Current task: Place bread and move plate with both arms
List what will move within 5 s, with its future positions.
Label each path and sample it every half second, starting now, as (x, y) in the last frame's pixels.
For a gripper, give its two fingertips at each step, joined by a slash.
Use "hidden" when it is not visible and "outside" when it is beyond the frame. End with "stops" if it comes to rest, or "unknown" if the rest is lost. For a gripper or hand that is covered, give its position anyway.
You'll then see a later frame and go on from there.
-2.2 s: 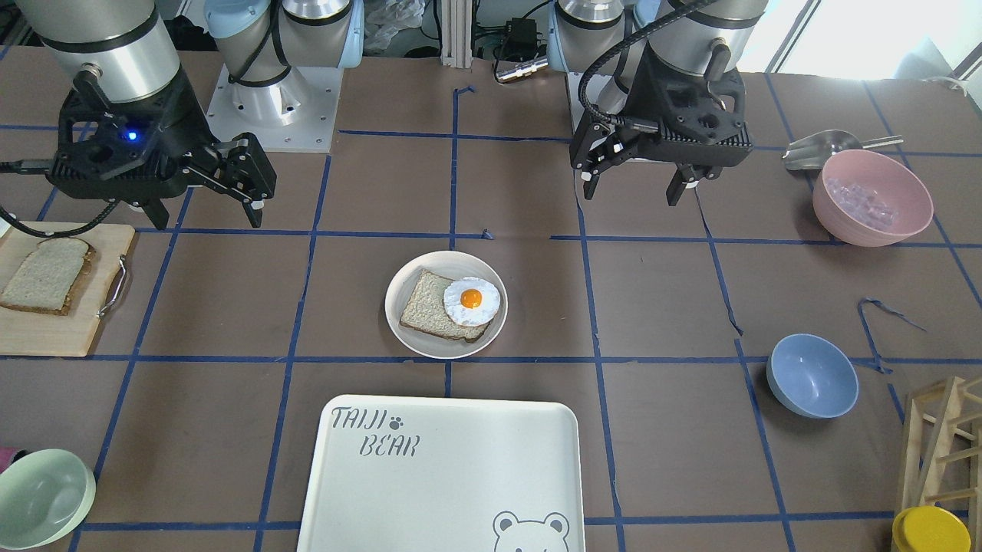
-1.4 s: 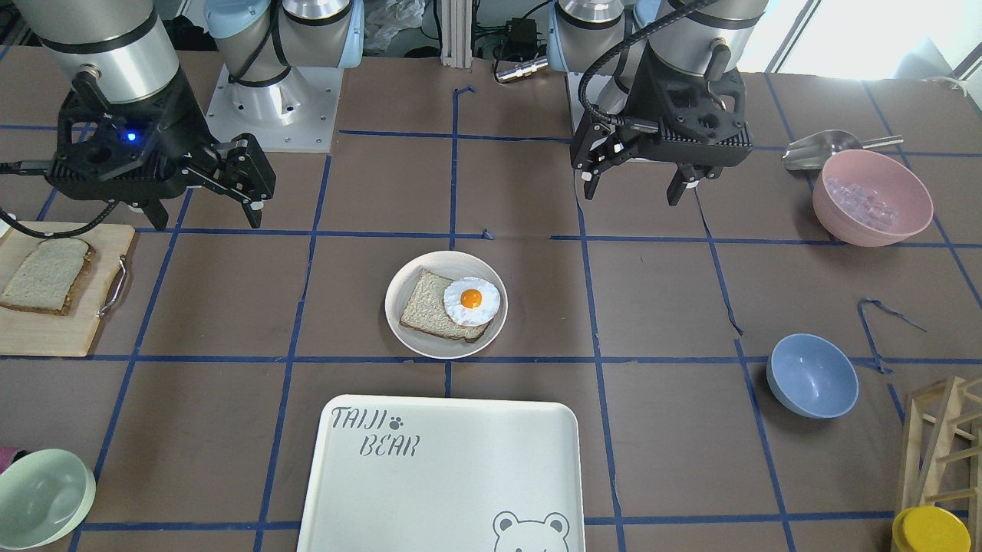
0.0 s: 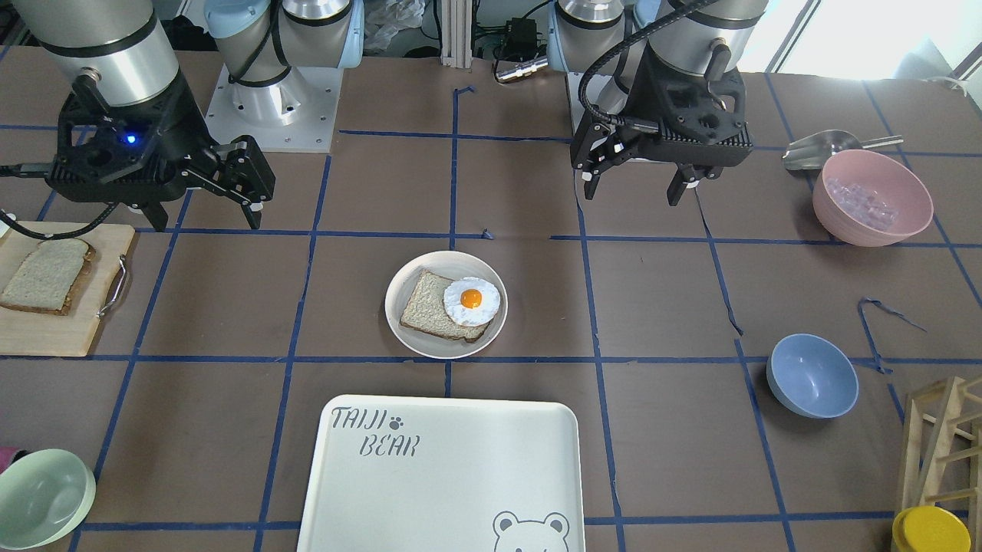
plain bread slice: (48, 274) (48, 274) (48, 274) (48, 274) (48, 274) (47, 274) (45, 274) (43, 273) (33, 272) (21, 271) (47, 287)
robot's right gripper: (254, 223)/(168, 225) (245, 227)/(161, 228) (158, 251)/(79, 245) (101, 287)/(32, 279) (88, 290)/(28, 281) (94, 284)/(42, 276) (85, 280)/(51, 275) (70, 275)/(63, 274) (60, 273)/(56, 273) (42, 265)/(38, 265) (56, 271)/(52, 270)

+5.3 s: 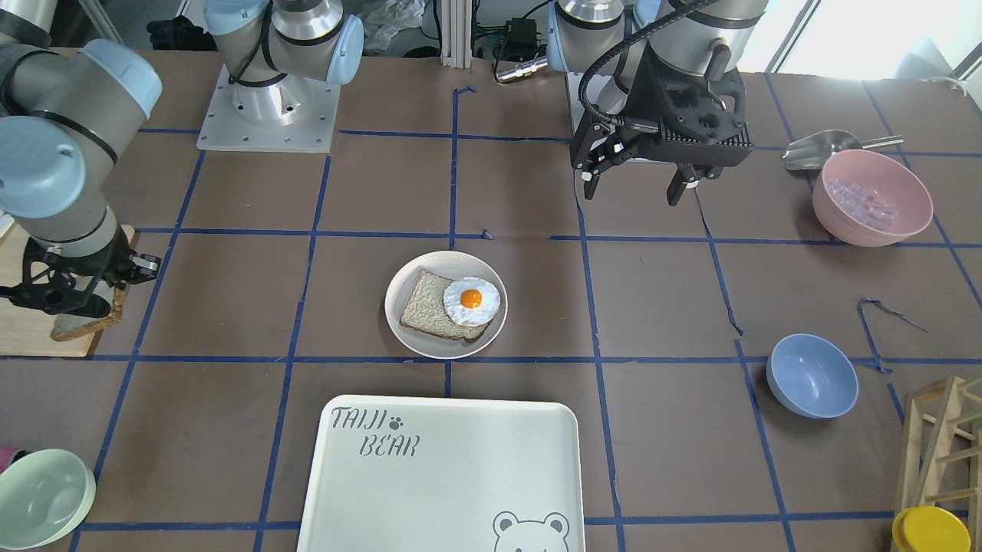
plain bread slice: (86, 308) (287, 304) (369, 301) (430, 298) (443, 297) stops
robot's left gripper: (666, 200)/(589, 195) (666, 200)/(590, 196) (667, 201)/(591, 196) (667, 201)/(591, 196) (668, 201)/(593, 197) (669, 201)/(593, 197) (669, 201)/(593, 196) (670, 201)/(594, 196) (668, 202)/(592, 197) (651, 228)/(581, 227) (598, 275)/(543, 286)
robot's right gripper: (127, 283)/(122, 282) (323, 282)/(319, 281) (438, 275)/(435, 274) (471, 277)/(468, 276) (472, 282)/(469, 281) (473, 287)/(469, 285) (461, 306)/(424, 292) (364, 309)/(298, 300) (262, 243)/(177, 254) (232, 205)/(141, 213) (239, 201)/(149, 210)

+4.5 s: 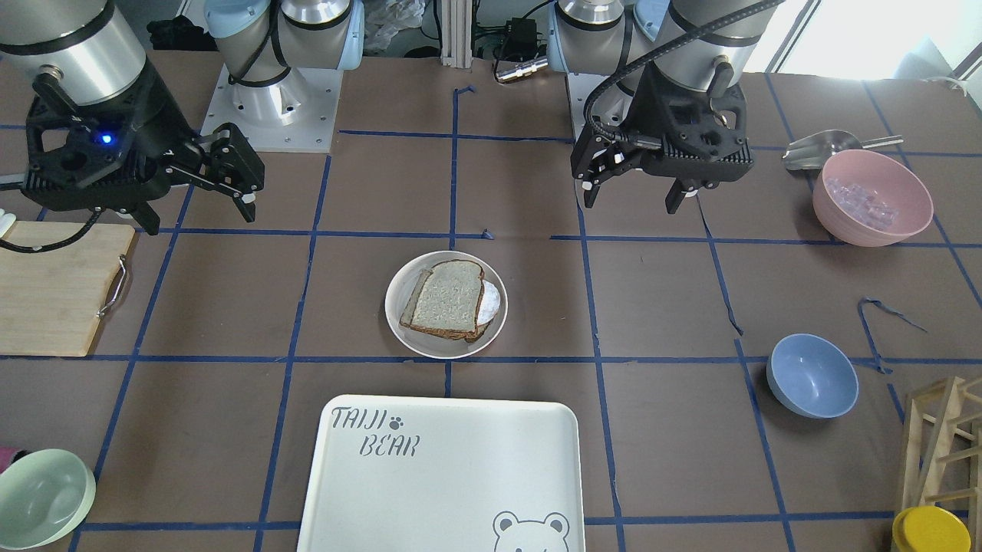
plain bread slice: (448, 297) (448, 297) (448, 297) (448, 297) (448, 297) (448, 297) (450, 296) (453, 294) (454, 296) (453, 302) (458, 346)
round white plate: (447, 305) (447, 305) (447, 305) (447, 305) (447, 305) (447, 305) (448, 304) (451, 303) (453, 306) (454, 313) (460, 360)
bread slice with fried egg: (450, 307) (450, 307) (450, 307) (450, 307) (450, 307) (450, 307) (451, 305) (454, 303) (456, 305) (457, 312) (463, 358)
robot's left gripper: (654, 225)/(583, 222) (604, 272)/(548, 282) (553, 293)/(504, 304) (541, 292)/(494, 302) (530, 287)/(490, 294) (525, 285)/(492, 290) (514, 286)/(500, 288) (507, 290)/(505, 290) (507, 290)/(505, 290) (511, 293)/(509, 293) (519, 326)/(518, 326)

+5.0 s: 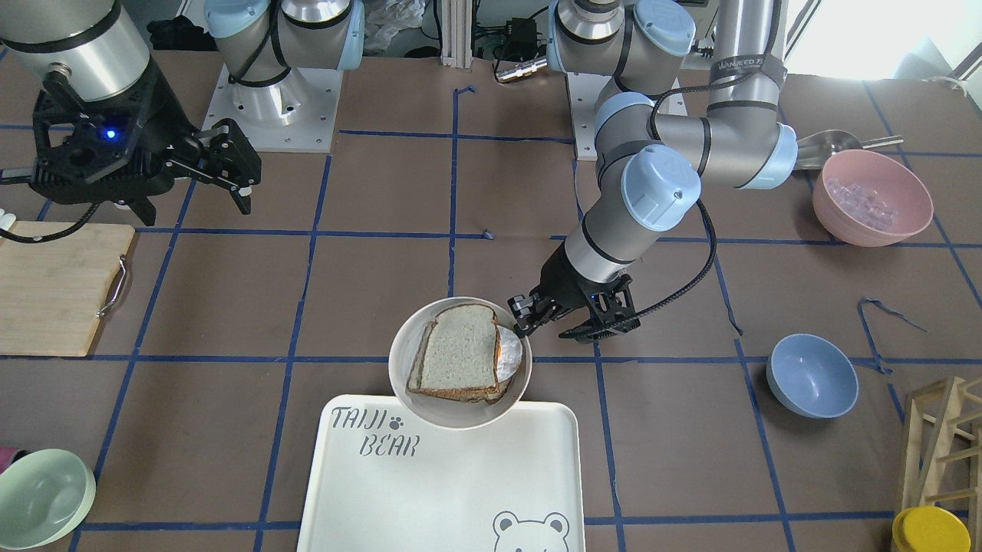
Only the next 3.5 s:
plain bread slice: (459, 350) (456, 398) (452, 446) (450, 488) stops
round white plate: (460, 363) (456, 409) (452, 454) (448, 494) stops
bread slice with fried egg: (463, 362) (460, 408) (456, 454) (453, 494) stops
robot's left gripper: (519, 330)/(518, 331) (516, 411)/(514, 412) (512, 447)/(510, 448) (511, 461)/(509, 462) (538, 419)/(504, 433) (609, 273)/(540, 279) (654, 203)/(580, 199) (661, 191)/(587, 186)
robot's right gripper: (245, 208)/(157, 218) (246, 208)/(159, 218) (246, 209)/(160, 219) (247, 208)/(161, 218) (248, 208)/(162, 218) (248, 208)/(162, 218) (248, 207)/(162, 216) (269, 203)/(185, 202)

